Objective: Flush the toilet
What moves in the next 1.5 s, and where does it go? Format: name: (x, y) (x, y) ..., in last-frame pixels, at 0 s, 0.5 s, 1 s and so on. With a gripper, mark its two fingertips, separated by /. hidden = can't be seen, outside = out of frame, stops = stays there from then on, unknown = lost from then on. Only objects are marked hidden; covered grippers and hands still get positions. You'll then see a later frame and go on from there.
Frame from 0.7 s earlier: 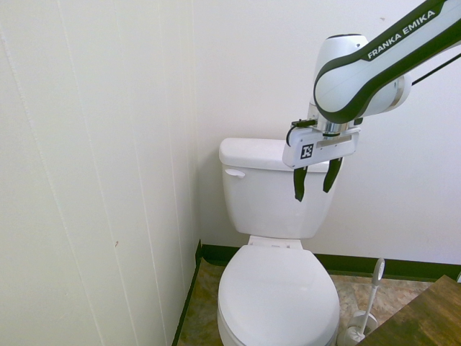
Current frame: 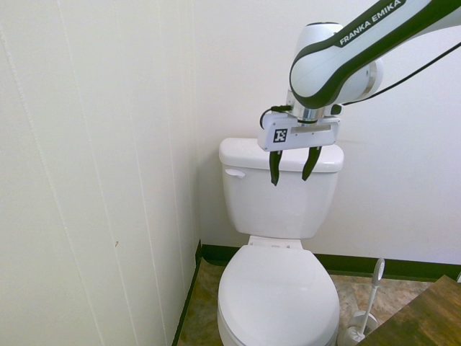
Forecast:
robot gripper: (275, 185)/(304, 180) (236, 170)/(265, 170) (223, 166)/(248, 166) (223, 164)/(239, 165)

